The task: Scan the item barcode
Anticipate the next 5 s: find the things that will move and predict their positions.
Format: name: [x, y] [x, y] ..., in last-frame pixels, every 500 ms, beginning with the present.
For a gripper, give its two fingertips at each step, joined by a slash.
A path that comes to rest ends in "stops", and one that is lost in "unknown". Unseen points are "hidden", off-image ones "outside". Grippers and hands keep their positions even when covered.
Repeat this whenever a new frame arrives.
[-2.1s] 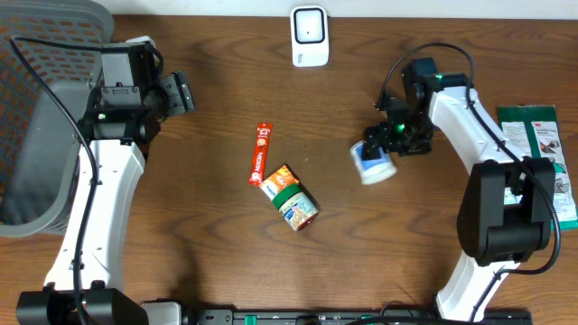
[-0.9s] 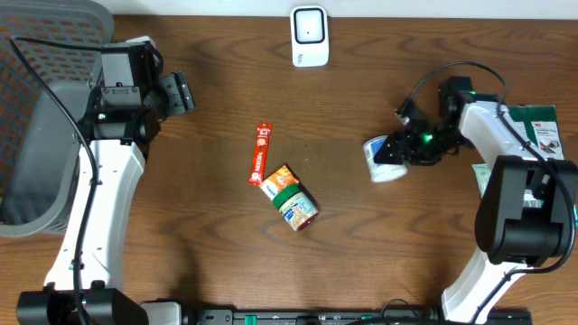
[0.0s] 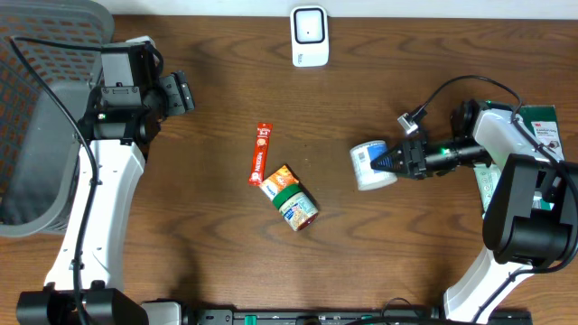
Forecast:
white tub with blue label: [373, 165] [355, 159] [341, 163] [335, 164] [335, 163] [335, 161] [303, 153] [279, 141] [280, 144] [287, 151] [294, 159]
red Nescafe stick sachet: [260, 154] [260, 154] [260, 154] [260, 154] [260, 154] [260, 154] [260, 154] [249, 149] stops
small orange packet: [279, 183] [279, 183] [279, 183] [279, 183] [279, 183] [279, 183] [270, 188] [253, 200] [249, 202] stops
robot's right gripper: [373, 165]/[379, 169] [360, 159]/[358, 166] [342, 167]/[338, 172] [342, 164]/[338, 169] [342, 164]/[338, 169] [342, 163]/[338, 166] [341, 142]/[346, 141] [353, 131]/[372, 137] [323, 136]/[349, 143] [291, 160]/[326, 166] [291, 152]/[327, 169]

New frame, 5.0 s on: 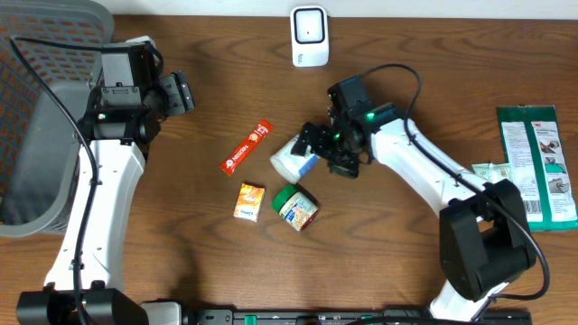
white tub with blue label: [294, 159] [301, 165] [307, 172] [323, 187] [342, 205] [341, 207] [325, 194] [334, 194] [341, 196] [343, 196] [347, 193]
robot's right gripper: [291, 152]/[327, 169] [287, 152]/[322, 174] [293, 155]/[327, 178] [320, 154]/[354, 174] [316, 169]/[357, 187] [324, 193]/[363, 213] [306, 178]/[339, 193] [315, 184]/[354, 199] [325, 188]/[360, 199] [329, 188]/[361, 199] [335, 192]/[355, 197]

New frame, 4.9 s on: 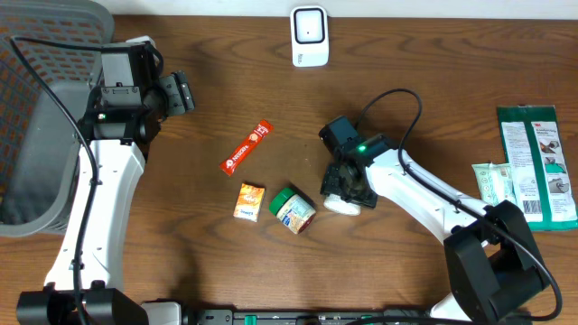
white tub with blue label: [344, 197] [359, 176] [395, 144] [395, 141] [392, 139] [382, 99] [346, 45] [323, 18] [312, 13] hidden hidden
robot's right gripper: [331, 190]/[358, 199] [344, 182]/[363, 185] [387, 139]/[404, 146] [390, 151]/[399, 153] [388, 145]/[394, 146] [383, 92]/[406, 94] [324, 50]/[348, 52] [313, 14]/[337, 16] [300, 32]/[323, 33] [305, 35]/[328, 37] [305, 35]/[327, 36]

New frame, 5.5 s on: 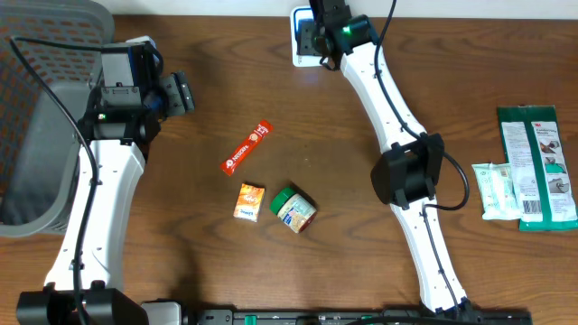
white tub with blue label: hidden hidden [455, 66] [482, 135] [489, 147] [482, 141] [468, 133] [460, 130] [484, 138] [495, 143] [495, 142]
robot's right gripper: [304, 39]/[326, 41] [314, 50]/[336, 51] [430, 58]/[459, 61] [475, 140]/[500, 145] [469, 151]/[512, 155] [483, 131]/[529, 135] [461, 92]/[471, 94] [433, 116]/[433, 116] [462, 133]/[462, 133] [474, 140]/[475, 140] [473, 140]/[473, 140]

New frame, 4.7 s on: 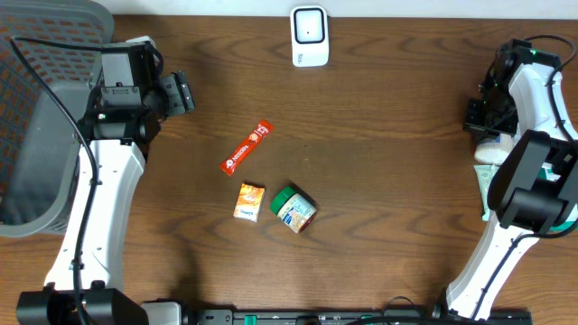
jar with green lid: [294, 209] [294, 209] [294, 209] [294, 209] [294, 209] [294, 209] [294, 208] [298, 203] [306, 195] [312, 190] [315, 184]
robot's right gripper: [474, 140]/[475, 140] [470, 132]/[470, 132] [442, 117]/[446, 119] [385, 94]/[412, 86] [293, 164]/[293, 164] [274, 207]/[274, 207] [280, 218]/[280, 218] [295, 209]/[295, 209] [306, 199]/[306, 199] [310, 194]/[310, 194] [317, 188]/[318, 187]

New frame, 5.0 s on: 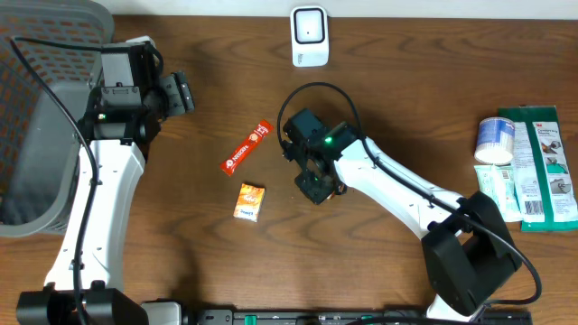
robot's right gripper: [317, 188]/[318, 187] [311, 175]/[313, 174] [319, 177]/[320, 176] [339, 159]/[339, 159] [325, 177]/[325, 177] [328, 177]/[328, 177] [330, 185]/[330, 185] [336, 179]/[336, 179] [332, 174]/[354, 178] [328, 178]/[346, 184] [327, 178]/[344, 183]

